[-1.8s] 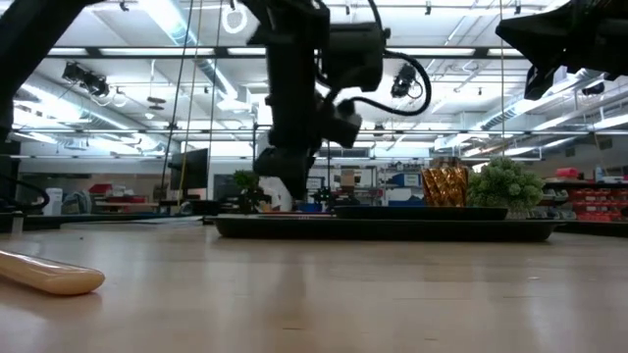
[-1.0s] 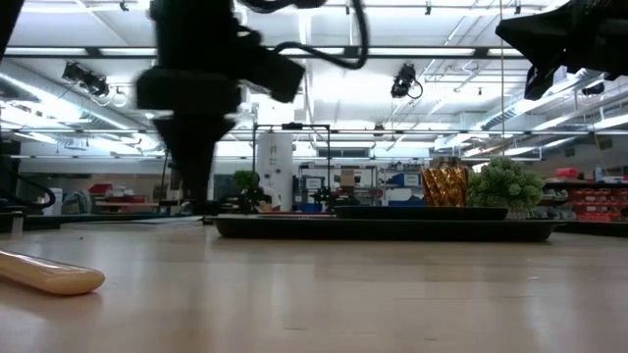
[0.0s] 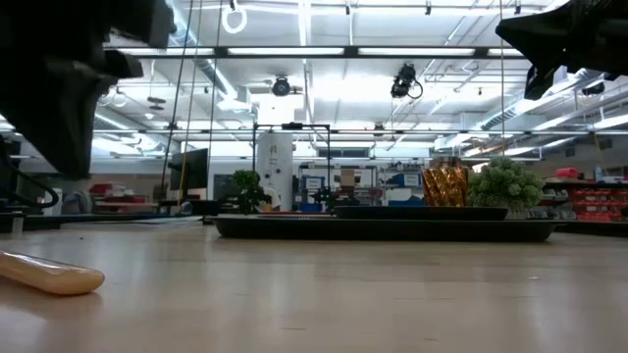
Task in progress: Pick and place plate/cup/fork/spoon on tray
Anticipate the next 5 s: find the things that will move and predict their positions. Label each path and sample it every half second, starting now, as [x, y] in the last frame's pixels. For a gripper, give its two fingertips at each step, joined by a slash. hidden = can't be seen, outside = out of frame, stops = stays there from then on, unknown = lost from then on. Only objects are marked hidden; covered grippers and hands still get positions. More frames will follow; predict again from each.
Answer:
gold utensil: [27, 270] [27, 270] [27, 270] [73, 237] [149, 183] [235, 189] [280, 197] [278, 208] hidden hidden hidden
robot's left gripper: [82, 179]/[81, 179] [76, 193]/[42, 196] [27, 256]/outside outside [148, 183]/[135, 185] [236, 179]/[228, 180] [284, 189]/[277, 190] [286, 206]/[279, 207] [279, 215]/[272, 216] [282, 223]/[269, 224] [283, 218]/[261, 221]

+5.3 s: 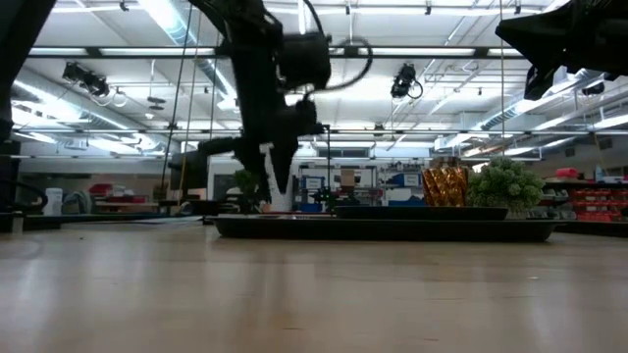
robot's left gripper: [284, 195]/[269, 199] [269, 80]/[269, 80] [221, 103]/[221, 103] [211, 59]/[211, 59] [182, 53]/[182, 53] [173, 64]/[173, 64] [168, 63]/[168, 63] [159, 53]/[159, 53] [154, 94]/[153, 93] stops
robot's right gripper: [500, 25]/[498, 29] [500, 25]/[498, 29] [500, 23]/[498, 27] [501, 22]/[498, 26] [501, 22]/[498, 26] [499, 25]/[497, 29] [490, 67]/[489, 70] [489, 88]/[488, 90] stops

